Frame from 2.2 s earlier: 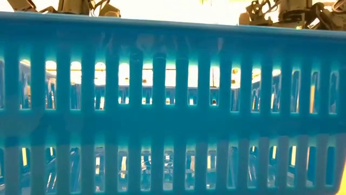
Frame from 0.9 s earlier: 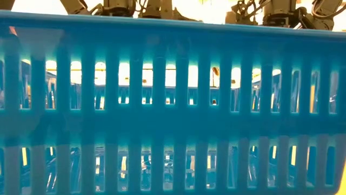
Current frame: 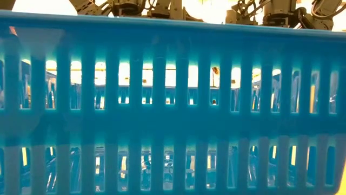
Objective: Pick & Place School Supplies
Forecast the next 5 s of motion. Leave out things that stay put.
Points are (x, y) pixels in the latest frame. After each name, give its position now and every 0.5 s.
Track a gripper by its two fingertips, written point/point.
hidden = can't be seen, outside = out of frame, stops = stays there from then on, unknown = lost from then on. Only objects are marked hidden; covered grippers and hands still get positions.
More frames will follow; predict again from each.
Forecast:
left gripper: (205, 23)/(187, 43) (208, 24)/(189, 41) (203, 26)/(197, 31) (201, 26)/(196, 31) (190, 28)/(185, 33) (177, 30)/(172, 34) (155, 43)/(150, 46) (104, 81)/(97, 82) (76, 90)/(68, 91) (76, 101)/(68, 101) (76, 103)/(67, 103)
right gripper: (215, 70)/(225, 76) (215, 70)/(225, 76) (215, 70)/(225, 76) (215, 70)/(225, 76) (218, 64)/(228, 69) (223, 55)/(232, 61) (227, 49)/(235, 54) (227, 49)/(235, 54) (226, 49)/(235, 55) (225, 50)/(233, 56) (223, 51)/(231, 57)

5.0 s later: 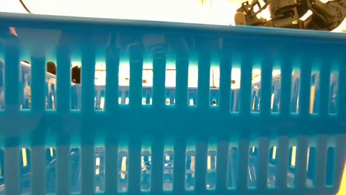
left gripper: (76, 103)/(68, 103) (82, 102)/(63, 103) (85, 100)/(60, 102) (89, 93)/(65, 95) (93, 86)/(71, 88) (95, 84)/(73, 87) (95, 84)/(73, 87) (95, 84)/(73, 87) (95, 79)/(74, 82) (98, 66)/(77, 69) (100, 52)/(81, 55)
right gripper: (223, 51)/(231, 57) (223, 51)/(231, 57) (223, 51)/(231, 57) (230, 55)/(238, 59) (238, 59)/(247, 62) (246, 74)/(254, 76) (245, 91)/(256, 92) (237, 96)/(249, 97) (237, 92)/(249, 94) (239, 76)/(249, 78) (240, 61)/(250, 63)

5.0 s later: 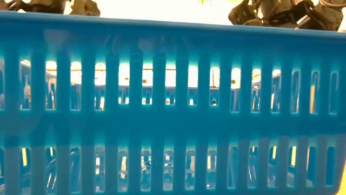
left gripper: (100, 51)/(81, 54) (136, 41)/(118, 49) (171, 31)/(156, 43) (191, 26)/(177, 41) (191, 26)/(177, 41) (191, 26)/(177, 40) (189, 27)/(179, 38) (189, 27)/(179, 37) (185, 30)/(176, 39) (184, 30)/(175, 39) (185, 6)/(176, 13)
right gripper: (241, 60)/(250, 62) (235, 51)/(244, 55) (230, 42)/(238, 47) (227, 36)/(235, 43) (226, 36)/(234, 42) (226, 36)/(234, 42) (225, 35)/(233, 41) (225, 35)/(233, 41) (225, 35)/(233, 41) (226, 36)/(234, 42) (223, 30)/(233, 37)

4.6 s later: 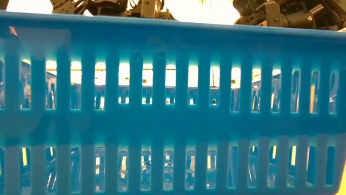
white rectangular eraser: hidden (188, 7) (173, 37) (155, 65) (116, 95) (93, 158) stops
left gripper: (184, 30)/(175, 39) (185, 0)/(176, 7) (171, 27)/(161, 36) (153, 52)/(143, 64) (121, 62)/(105, 84) (143, 35)/(104, 82) (152, 19)/(110, 62) (160, 3)/(115, 42) (163, 0)/(116, 38) stops
right gripper: (226, 36)/(234, 42) (223, 28)/(232, 35) (242, 35)/(251, 40) (260, 41)/(268, 43) (262, 42)/(271, 44) (262, 46)/(273, 49) (254, 65)/(267, 67) (245, 83)/(261, 86) (246, 93)/(261, 95) (252, 95)/(266, 96) (253, 95)/(268, 96)

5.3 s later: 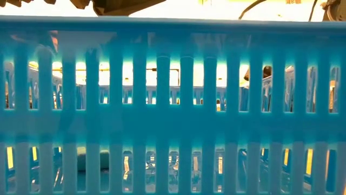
left gripper: (166, 0)/(116, 38) (166, 2)/(116, 39) (166, 3)/(116, 41) (166, 4)/(116, 41) (165, 5)/(116, 42) (165, 8)/(116, 43) (165, 8)/(116, 43) (165, 8)/(116, 43) (165, 8)/(116, 43) (167, 8)/(120, 44) (172, 10)/(131, 45)
right gripper: (251, 95)/(268, 96) (247, 93)/(264, 96) (243, 92)/(259, 95) (243, 92)/(259, 95) (242, 92)/(258, 95) (242, 95)/(257, 97) (242, 97)/(254, 99) (242, 97)/(251, 99) (242, 97)/(251, 99) (235, 92)/(244, 94) (219, 80)/(226, 84)

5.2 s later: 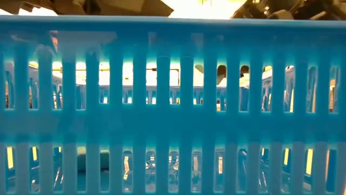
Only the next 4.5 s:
white rectangular eraser: hidden hidden hidden hidden hidden hidden hidden (150, 91) (139, 122) (139, 122)
left gripper: (174, 11)/(135, 46) (177, 30)/(144, 55) (179, 42)/(151, 63) (179, 60)/(153, 72) (172, 63)/(152, 72) (146, 40)/(132, 49) (128, 27)/(115, 35) (153, 62)/(126, 73) (155, 62)/(107, 82) (151, 24)/(100, 41)
right gripper: (212, 75)/(219, 80) (213, 72)/(219, 77) (214, 72)/(219, 76) (214, 72)/(219, 76) (214, 71)/(219, 75) (214, 69)/(219, 73) stops

